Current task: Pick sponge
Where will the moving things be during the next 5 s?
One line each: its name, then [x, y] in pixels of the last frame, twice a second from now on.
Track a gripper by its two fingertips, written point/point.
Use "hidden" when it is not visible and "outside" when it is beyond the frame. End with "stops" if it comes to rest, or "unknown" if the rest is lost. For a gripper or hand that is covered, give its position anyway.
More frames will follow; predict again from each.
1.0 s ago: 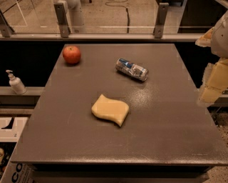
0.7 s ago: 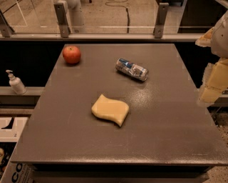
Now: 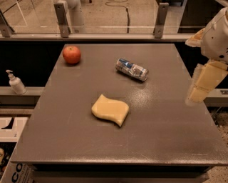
robot gripper: [190, 103]/[187, 43] [176, 112]/[174, 53] [162, 120]/[161, 63] [143, 132]/[143, 77] [136, 135]/[136, 79] [141, 129]/[142, 72] [145, 119]/[151, 61] [134, 118]/[143, 61] [126, 119]/[136, 63] [120, 125]/[130, 71] [116, 130]/[126, 77]

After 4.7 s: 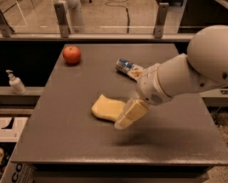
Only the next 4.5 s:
yellow sponge: [110, 110] [110, 110] [110, 110] [110, 110] [109, 111] [108, 112] [110, 108] [113, 102] [118, 94] [123, 85]
robot gripper: [118, 127]/[129, 73] [115, 132]/[125, 79] [112, 135]/[123, 83] [109, 134]/[119, 88] [106, 124]/[112, 99] [107, 122]/[111, 102] [109, 117]/[113, 99] [112, 110]/[116, 92] [117, 102]/[122, 84] [122, 93]/[128, 75]

